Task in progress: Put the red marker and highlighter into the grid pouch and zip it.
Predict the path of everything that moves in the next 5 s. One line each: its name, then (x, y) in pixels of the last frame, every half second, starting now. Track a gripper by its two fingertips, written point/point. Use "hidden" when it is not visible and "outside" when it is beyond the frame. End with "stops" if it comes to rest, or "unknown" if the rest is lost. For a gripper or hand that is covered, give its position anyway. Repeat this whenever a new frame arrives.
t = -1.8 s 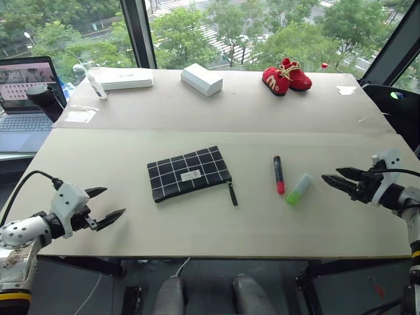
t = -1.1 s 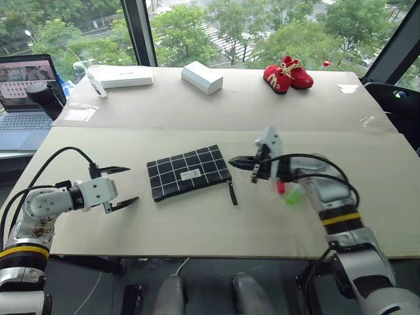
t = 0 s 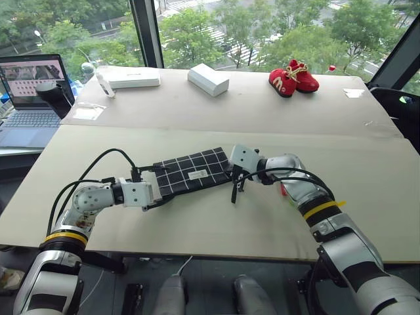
black grid pouch: (190, 173) (194, 173) (195, 171) (198, 161) (199, 158) (198, 154) (199, 152) (202, 152) (205, 154) (208, 154) (210, 153)
left gripper: (169, 168)/(175, 196) (180, 172)/(186, 191) (188, 179)/(190, 186) (191, 169)/(193, 171) (193, 166)/(195, 168) (193, 162)/(194, 165) (194, 161)/(195, 163) (195, 160)/(196, 162) (196, 159)/(197, 161) (197, 158)/(198, 161) (199, 158)/(201, 160)
right gripper: (224, 172)/(226, 169) (225, 171)/(228, 169) (225, 170)/(228, 166) (235, 155)/(244, 146) (237, 162)/(248, 154) (227, 158)/(237, 151) (226, 154)/(231, 150) (221, 161)/(224, 159) (200, 171)/(202, 169) (200, 178)/(203, 173) (231, 186)/(237, 174)

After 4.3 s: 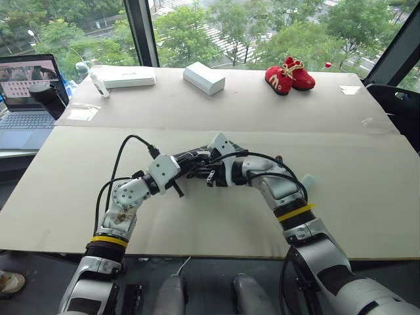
green highlighter: (301, 190) (301, 190) (301, 190) (301, 190) (301, 190) (301, 190) (304, 192) (301, 190) (303, 189) (305, 188) (308, 187)
left gripper: (196, 158)/(198, 161) (198, 158)/(200, 160) (200, 158)/(202, 161) (201, 161)/(203, 163) (203, 162)/(204, 165) (201, 164)/(203, 167) stops
right gripper: (187, 175)/(189, 172) (219, 183)/(223, 173) (253, 186)/(261, 174) (299, 173)/(310, 172) (297, 182)/(313, 180) (292, 191)/(310, 190) (298, 191)/(306, 190) (327, 190)/(337, 186) (314, 184)/(331, 185) (287, 191)/(311, 191) (295, 192)/(313, 191)

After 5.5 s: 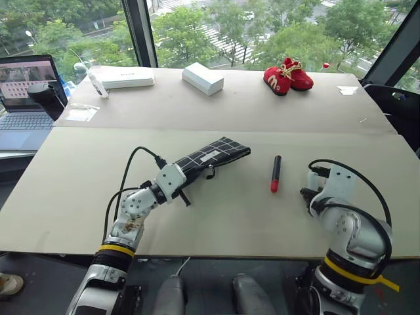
black grid pouch: (209, 157) (206, 156) (207, 159) (208, 158) (211, 156) (213, 155) (214, 156) (215, 161) (215, 162) stops
green highlighter: (312, 186) (283, 141) (253, 158) (258, 162) (259, 159) (258, 161) (251, 158) hidden hidden hidden hidden
left gripper: (202, 167)/(203, 169) (194, 164)/(195, 166) (196, 167)/(198, 170) (197, 166)/(199, 169) (199, 165)/(201, 167) (201, 163)/(202, 165) (203, 164)/(204, 166) (205, 166)/(206, 169) (207, 167)/(208, 170) stops
right gripper: (304, 192)/(315, 191) (282, 149)/(290, 138) (254, 164)/(257, 152) (260, 169)/(263, 156) (260, 166)/(263, 153) (259, 167)/(262, 155) (253, 165)/(256, 152) (228, 166)/(230, 154) (212, 171)/(214, 157) (238, 156)/(245, 141) (264, 163)/(277, 153)

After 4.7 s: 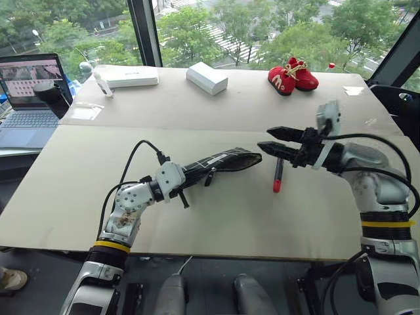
red and black marker: (276, 174) (276, 174) (278, 173) (275, 149) (271, 153) (252, 167) (236, 169) hidden hidden hidden hidden
right gripper: (257, 144)/(266, 131) (268, 175)/(284, 168) (273, 177)/(282, 172) (272, 154)/(278, 148) (270, 157)/(273, 149) (254, 171)/(256, 162) (230, 173)/(231, 160) (242, 152)/(251, 129) (236, 175)/(248, 153) (208, 192)/(221, 175) (215, 182)/(225, 170)

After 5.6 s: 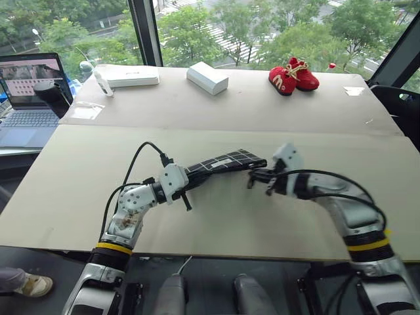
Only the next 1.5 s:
black grid pouch: (223, 165) (223, 165) (226, 170) (232, 181)
left gripper: (211, 171)/(212, 174) (211, 171)/(212, 174) (213, 169)/(216, 180) (217, 163)/(225, 194)
right gripper: (248, 173)/(251, 171) (274, 172)/(282, 166) (294, 179)/(305, 171) (298, 202)/(307, 194)

